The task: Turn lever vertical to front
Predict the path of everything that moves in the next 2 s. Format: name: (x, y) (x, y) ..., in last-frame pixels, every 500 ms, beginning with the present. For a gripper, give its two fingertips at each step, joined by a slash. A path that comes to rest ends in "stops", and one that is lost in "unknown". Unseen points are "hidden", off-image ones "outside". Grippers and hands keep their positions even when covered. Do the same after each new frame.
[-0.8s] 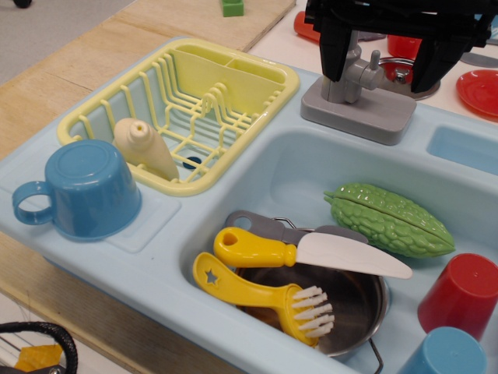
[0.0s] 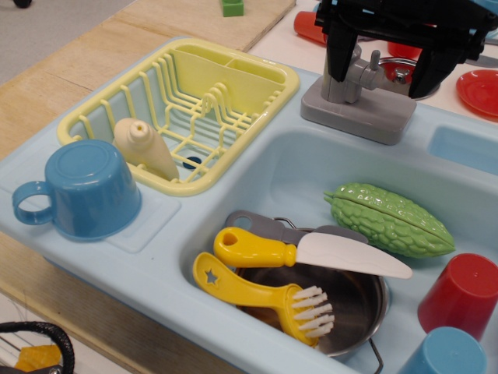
black robot gripper: (338, 80)/(416, 97) (352, 70)/(419, 86) (362, 67)/(401, 78) (361, 71)/(380, 75) (358, 79)/(375, 82)

